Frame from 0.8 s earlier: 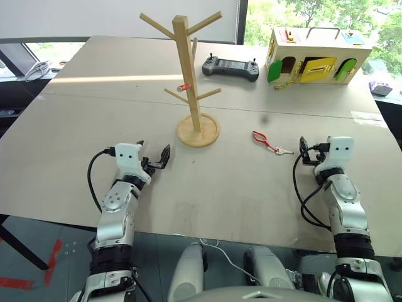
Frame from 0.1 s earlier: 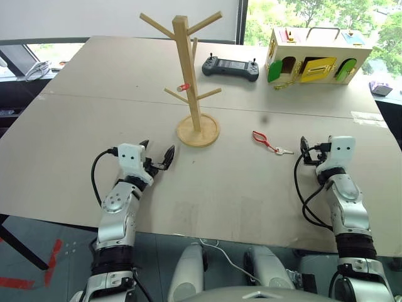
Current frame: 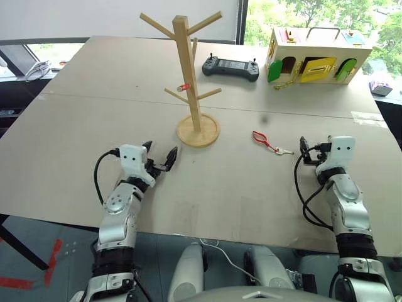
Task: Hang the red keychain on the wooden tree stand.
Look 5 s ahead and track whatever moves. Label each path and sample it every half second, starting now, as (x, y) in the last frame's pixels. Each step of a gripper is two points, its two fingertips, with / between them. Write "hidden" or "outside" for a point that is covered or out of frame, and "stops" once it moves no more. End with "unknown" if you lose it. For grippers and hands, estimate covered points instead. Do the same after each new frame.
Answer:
red keychain with key: (271, 144) (271, 144) (271, 144) (270, 144) (259, 104) (233, 91) (207, 102) (191, 99) (185, 103) (192, 110) (185, 108)
left gripper: (152, 141)/(177, 147) (197, 164)/(214, 187) (200, 165)/(218, 189) (201, 164)/(219, 188) (181, 147)/(205, 166) (151, 121)/(180, 139) (136, 111)/(164, 129) (134, 110)/(161, 127) (137, 110)/(164, 127) (136, 113)/(165, 124) (126, 121)/(157, 125)
right gripper: (302, 137)/(330, 136) (264, 150)/(281, 137) (255, 149)/(274, 137) (257, 145)/(267, 139) (258, 105)/(261, 101) (234, 90)/(238, 86) (207, 99)/(209, 93) (191, 96)/(193, 90) (184, 101)/(192, 82) (222, 113)/(241, 90) (273, 124)/(299, 111)

